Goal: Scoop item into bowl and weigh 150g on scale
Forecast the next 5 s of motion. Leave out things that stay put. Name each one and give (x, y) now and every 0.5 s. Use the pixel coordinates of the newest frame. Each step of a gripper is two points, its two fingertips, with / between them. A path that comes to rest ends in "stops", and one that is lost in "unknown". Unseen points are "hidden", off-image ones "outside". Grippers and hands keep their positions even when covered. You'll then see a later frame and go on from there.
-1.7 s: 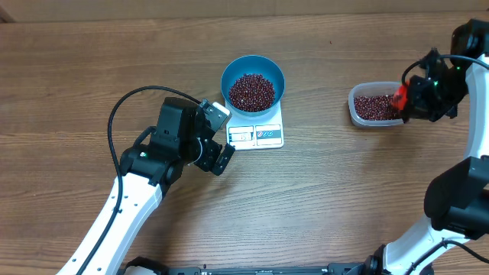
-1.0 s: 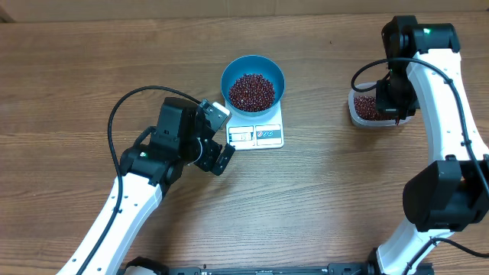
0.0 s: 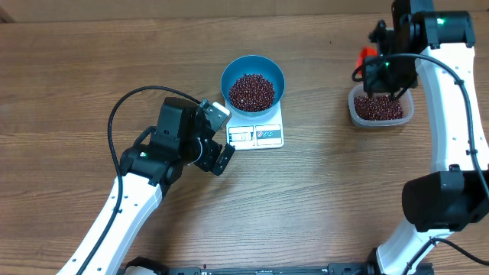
orange measuring scoop: (368, 60) (334, 42) (316, 29) (314, 33) (310, 36) (304, 42) (288, 57) (273, 71) (265, 79) (261, 79) (257, 81)
robot's right gripper: (367, 88)/(367, 88) (331, 69)/(331, 69) (325, 60)/(325, 60) (324, 64)/(324, 64) (324, 68)/(324, 68) (309, 71)/(309, 71) (281, 88)/(281, 88) (280, 97)/(280, 97) (281, 100)/(281, 100) (275, 100)/(275, 100) (272, 105)/(272, 105)

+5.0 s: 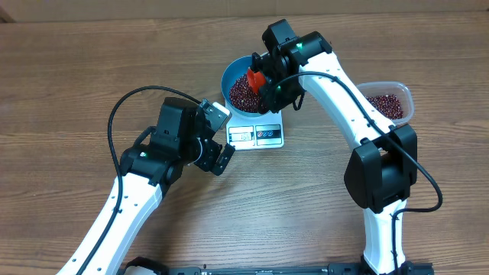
orange measuring scoop: (257, 81) (259, 83) (261, 85) (266, 80) (272, 74) stops
robot's right gripper: (272, 105)/(272, 105) (266, 108)/(266, 108) (277, 105)/(277, 105) (282, 102)/(282, 102) (292, 94)/(292, 94) stops

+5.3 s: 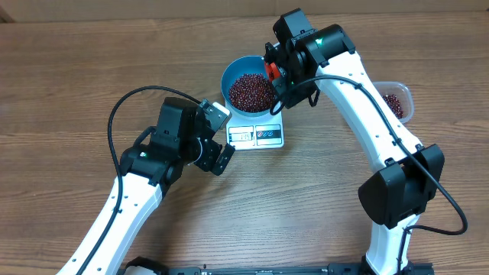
orange measuring scoop: (274, 72) (274, 72) (274, 72) (272, 71) (270, 69) (268, 66) (267, 67) (265, 68) (264, 68) (263, 67) (262, 65)
robot's right gripper: (290, 96)/(290, 96) (290, 96)/(290, 96) (290, 96)/(290, 96) (288, 97)/(288, 97) (287, 93)/(287, 93) (287, 90)/(287, 90) (286, 90)/(286, 90) (282, 92)/(282, 92) (285, 90)/(285, 90) (283, 89)/(283, 89) (282, 87)/(282, 87)

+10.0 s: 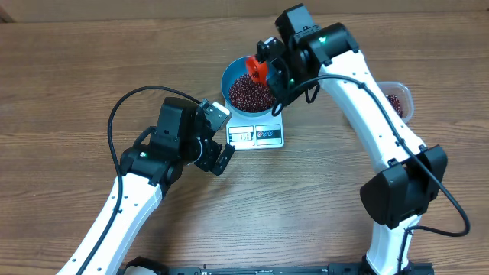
orange measuring scoop: (258, 72) (315, 51) (387, 52) (403, 92) hidden hidden (385, 86) (378, 97) (375, 103) (371, 108) (368, 112)
robot's right gripper: (280, 92)/(280, 92) (325, 74)/(325, 74) (397, 86)/(397, 86) (405, 116)/(405, 116) (403, 118)/(403, 118) (408, 118)/(408, 118) (379, 112)/(379, 112) (376, 115)/(380, 118) (362, 110)/(385, 129) (371, 107)/(398, 128) (390, 106)/(425, 125)

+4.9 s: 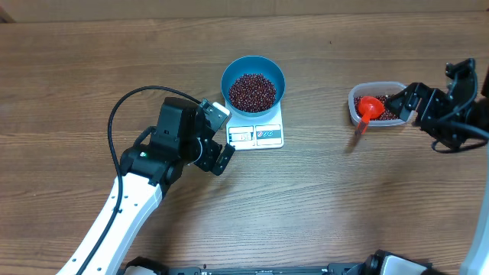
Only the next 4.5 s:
robot's left gripper: (201, 128)/(232, 150) (201, 128)/(232, 150) (201, 128)/(232, 150) (201, 128)/(232, 150) (201, 128)/(232, 150) (201, 128)/(233, 150) (201, 128)/(232, 150) (201, 128)/(232, 150) (200, 129)/(232, 150) (192, 119)/(226, 139)
robot's right gripper: (388, 105)/(421, 124) (391, 131)/(429, 149) (391, 133)/(430, 150) (372, 118)/(421, 114) (355, 139)/(399, 132) (341, 154)/(381, 145) (338, 159)/(377, 150) stops

